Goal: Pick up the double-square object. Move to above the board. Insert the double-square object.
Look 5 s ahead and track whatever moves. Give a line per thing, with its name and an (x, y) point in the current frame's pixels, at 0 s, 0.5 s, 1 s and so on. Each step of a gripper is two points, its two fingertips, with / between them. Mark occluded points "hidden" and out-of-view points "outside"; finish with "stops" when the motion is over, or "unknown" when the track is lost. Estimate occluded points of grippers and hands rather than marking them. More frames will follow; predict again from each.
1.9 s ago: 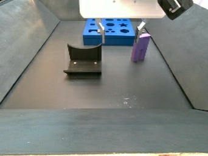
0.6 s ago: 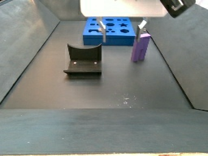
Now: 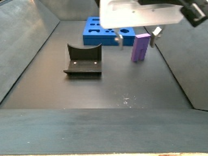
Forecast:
gripper: (125, 49)/(151, 46) (133, 52)/(157, 47) (140, 53)/(161, 47) (142, 51)/(161, 45) (140, 48)/(158, 43) (139, 46)/(156, 41) (137, 45)/(154, 41) (132, 44)/(151, 41) (138, 44)/(147, 43) (138, 43)/(147, 42) (139, 43)/(148, 42)

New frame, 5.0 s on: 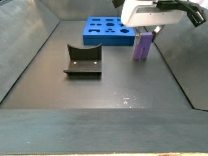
purple double-square peg: (143, 46) (140, 37) (139, 24) hidden hidden hidden hidden hidden hidden hidden hidden
gripper: (139, 43)/(148, 42) (137, 33)/(146, 32) (135, 18)/(145, 17) (134, 1)/(144, 0) outside outside outside outside outside outside outside

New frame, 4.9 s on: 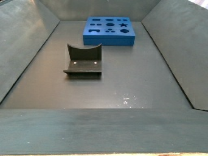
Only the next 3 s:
purple double-square peg: hidden (104, 0) (98, 1) (96, 2) (95, 3) (95, 7) (95, 11)
gripper: outside outside outside outside outside (90, 2)/(98, 3) (91, 9)/(99, 9)

